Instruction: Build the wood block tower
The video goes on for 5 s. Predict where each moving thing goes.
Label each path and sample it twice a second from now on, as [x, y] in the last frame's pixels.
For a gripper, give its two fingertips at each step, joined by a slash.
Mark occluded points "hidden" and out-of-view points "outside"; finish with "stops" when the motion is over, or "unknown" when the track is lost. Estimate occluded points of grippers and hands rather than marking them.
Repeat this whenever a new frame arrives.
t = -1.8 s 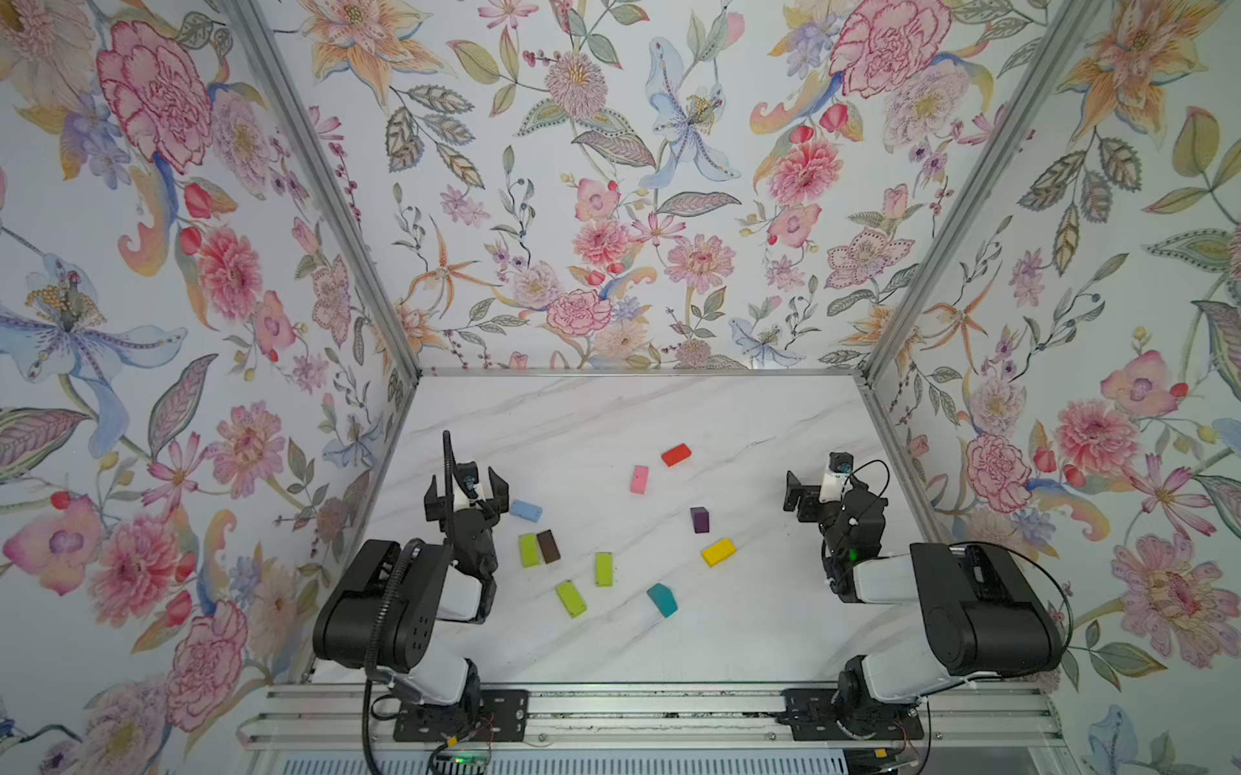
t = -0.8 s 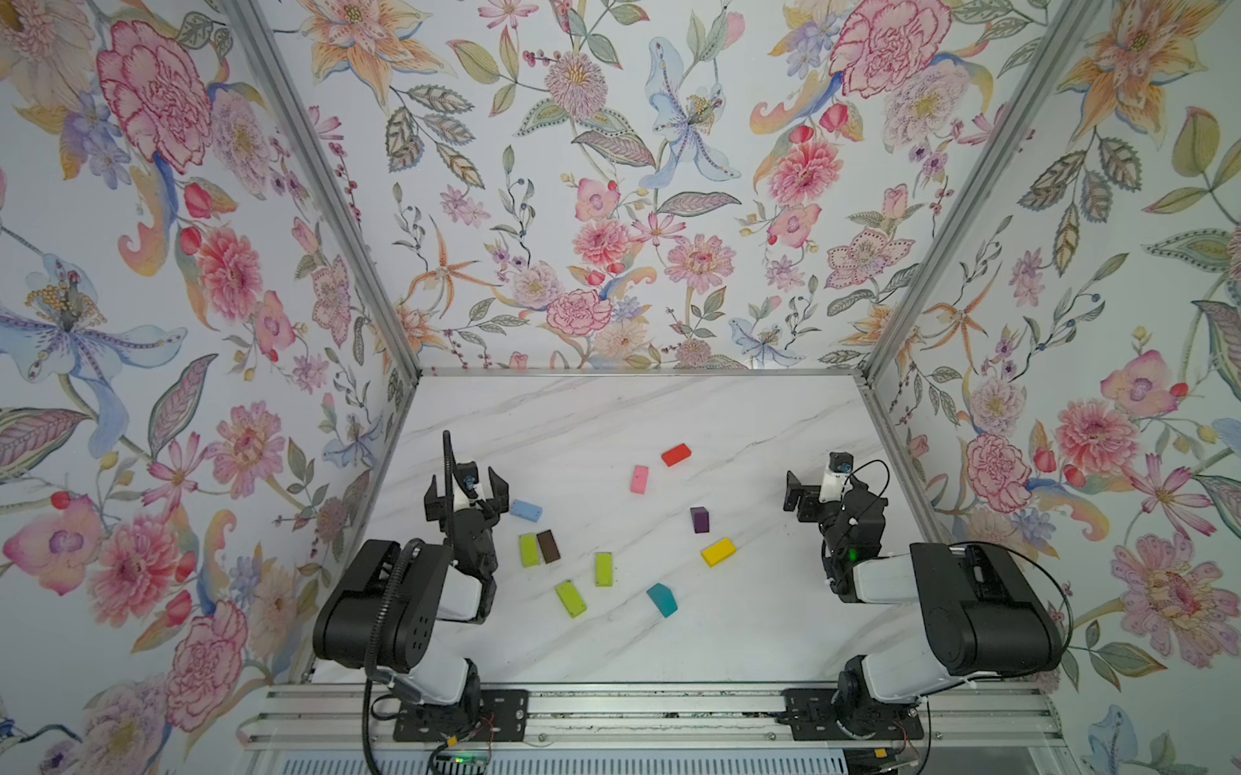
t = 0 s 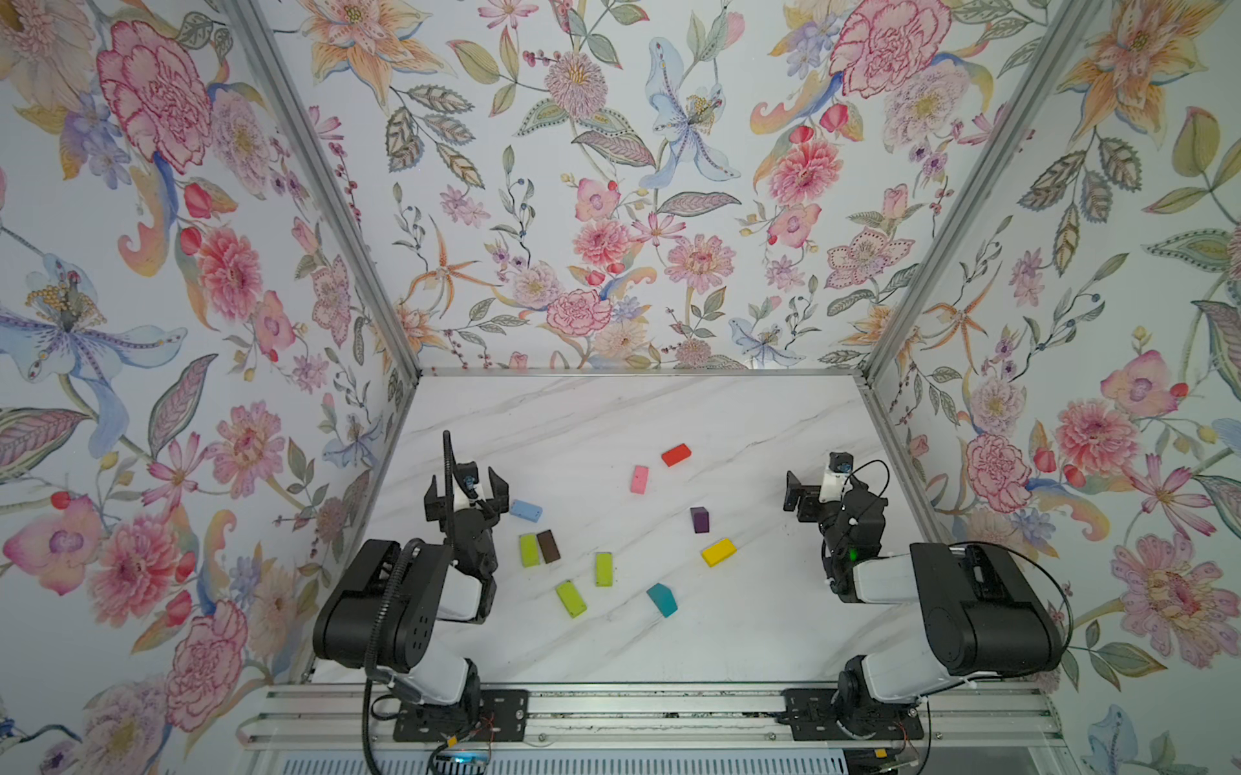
robot's left gripper: [440, 480]/[490, 469] [442, 477]/[492, 467] [487, 435]/[541, 431] [543, 503]/[593, 501] [572, 561]/[615, 561] [592, 562]/[623, 563] [591, 569]/[619, 570] [604, 568]/[619, 568] [584, 546]/[598, 545] [575, 512]/[589, 510] [573, 503]/[587, 502]
robot's right gripper: [789, 474]/[837, 474] [794, 453]/[844, 458] [767, 448]/[816, 457] [741, 480]/[790, 486] [751, 489]/[801, 497] [753, 500]/[804, 508] [759, 502]/[809, 511] stops

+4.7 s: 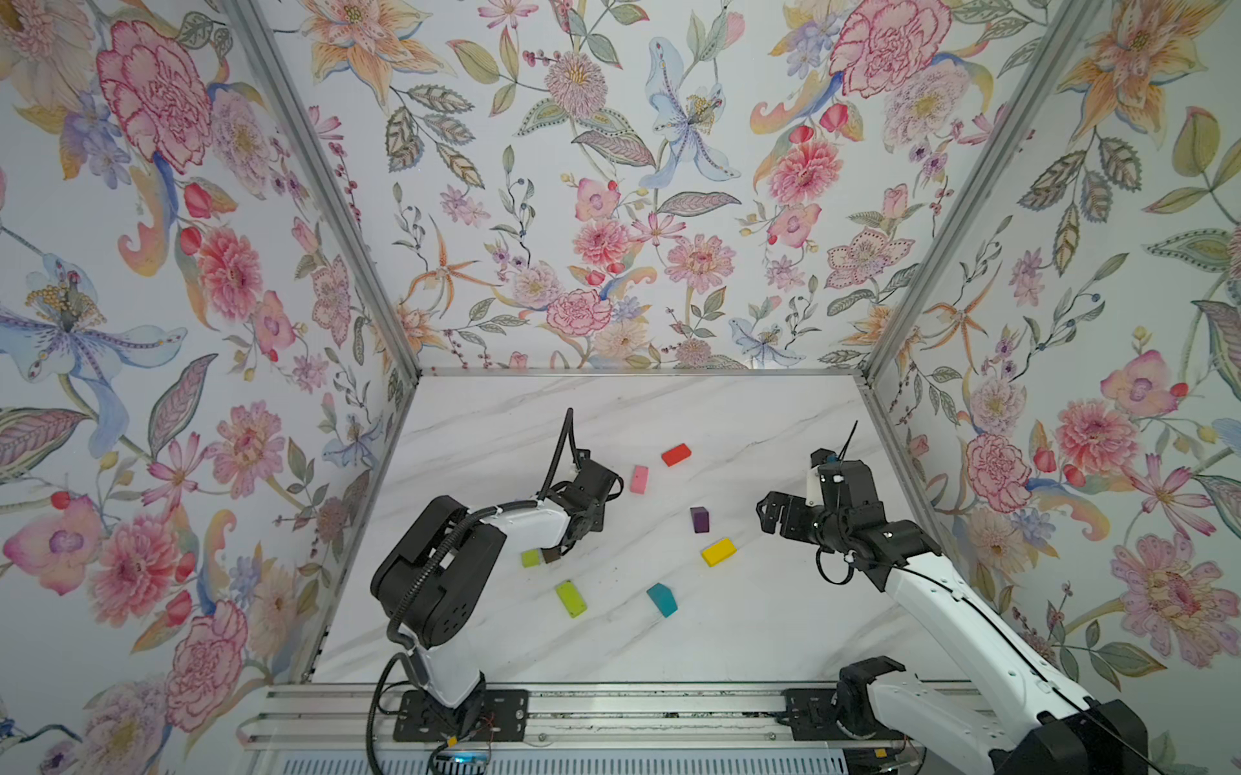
robot's left gripper: [573, 509]/[586, 508] [574, 500]/[587, 499] [569, 487]/[598, 484] [556, 554]/[587, 547] [546, 605]/[573, 590] [554, 608]/[581, 594] [560, 604]/[585, 592] [573, 594]/[586, 589] [585, 579]/[599, 576] [587, 525]/[601, 523] [587, 503]/[601, 502]

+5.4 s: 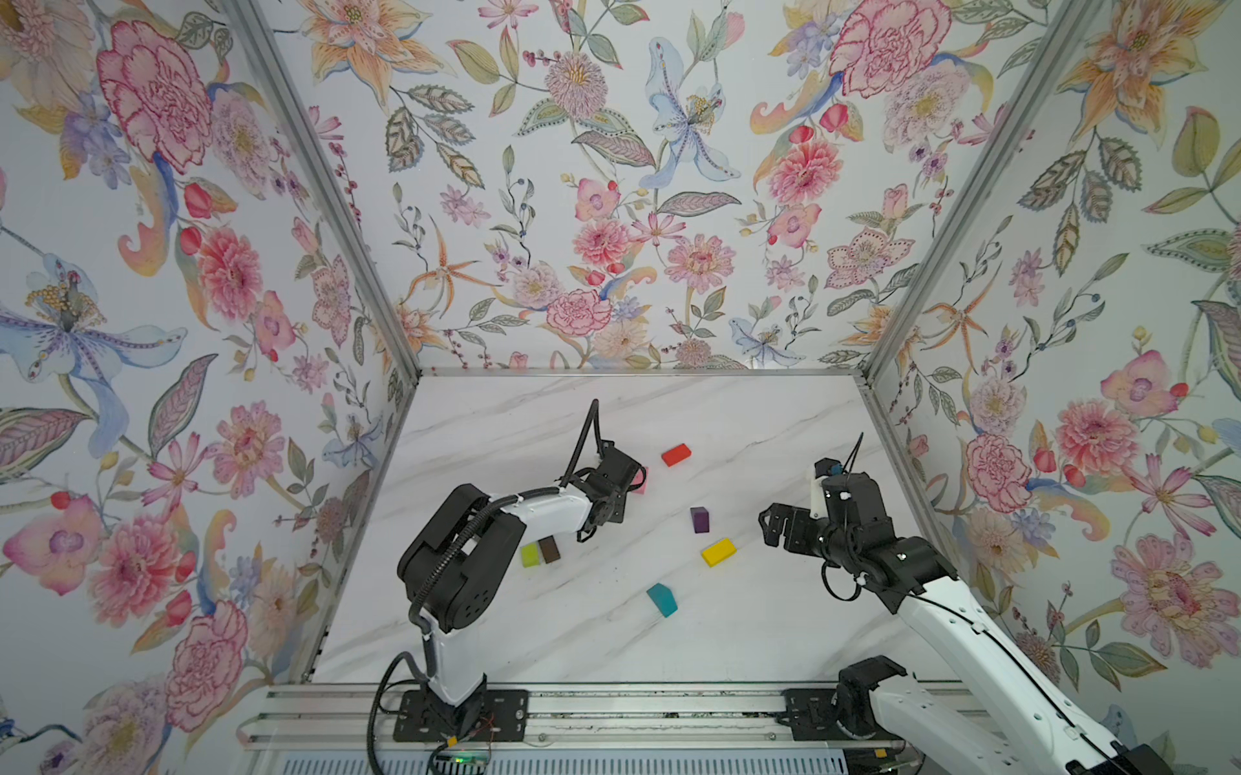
robot's left gripper: [594, 501]/[607, 500] [594, 495]/[612, 494] [582, 475]/[621, 473] [570, 493]/[611, 492] [567, 502]/[612, 501] [566, 507]/[608, 506] [567, 508]/[607, 507] [574, 505]/[605, 505] [579, 501]/[606, 500] [586, 489]/[613, 486] [584, 488]/[618, 483]
robot's right gripper: [761, 517]/[809, 526] [761, 516]/[810, 525] [763, 515]/[811, 525] [757, 517]/[806, 526] [739, 525]/[789, 529] stops

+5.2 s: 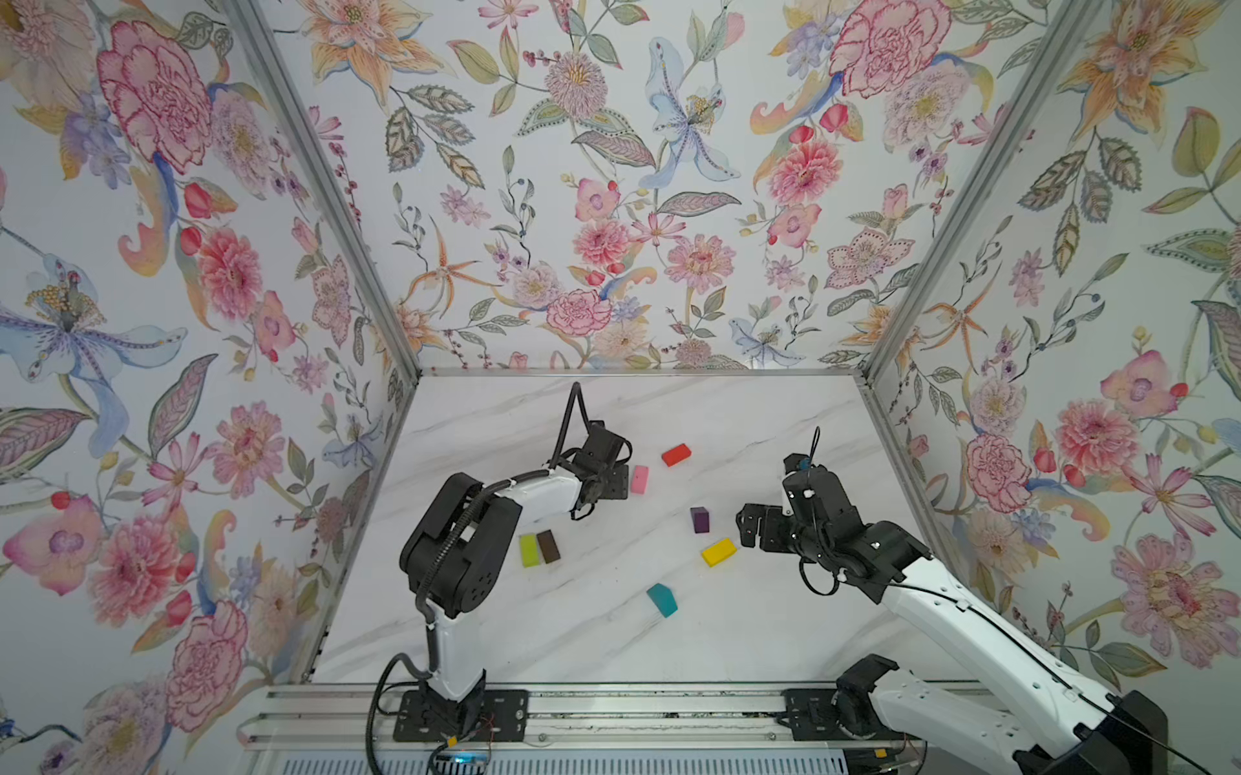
robot's left gripper: [587, 483]/[621, 478] [573, 466]/[619, 461] [549, 495]/[594, 494] [545, 525]/[588, 525] [543, 535]/[584, 536] stops
robot's right gripper: [738, 518]/[788, 522] [731, 522]/[781, 524] [689, 521]/[738, 516] [648, 499]/[697, 489] [635, 465]/[666, 459] [630, 455]/[652, 451] [629, 457]/[650, 453] stops

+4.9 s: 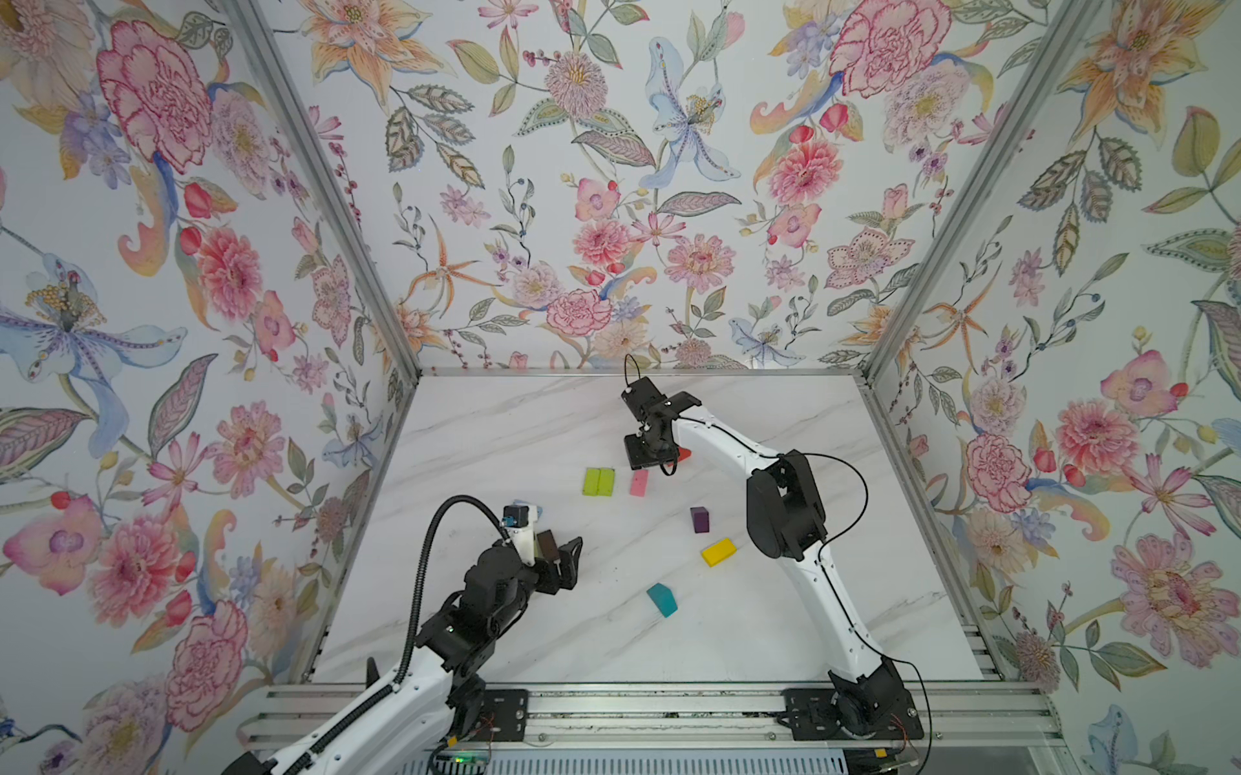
robot's right gripper: [631, 463]/[652, 459] [633, 467]/[652, 462] [646, 476]/[665, 471] [643, 467]/[675, 460] [627, 485]/[665, 477] [627, 492]/[666, 484] [631, 495]/[666, 488] [632, 492]/[662, 487] [633, 492]/[660, 488] [607, 457]/[634, 456] [593, 458]/[621, 459]

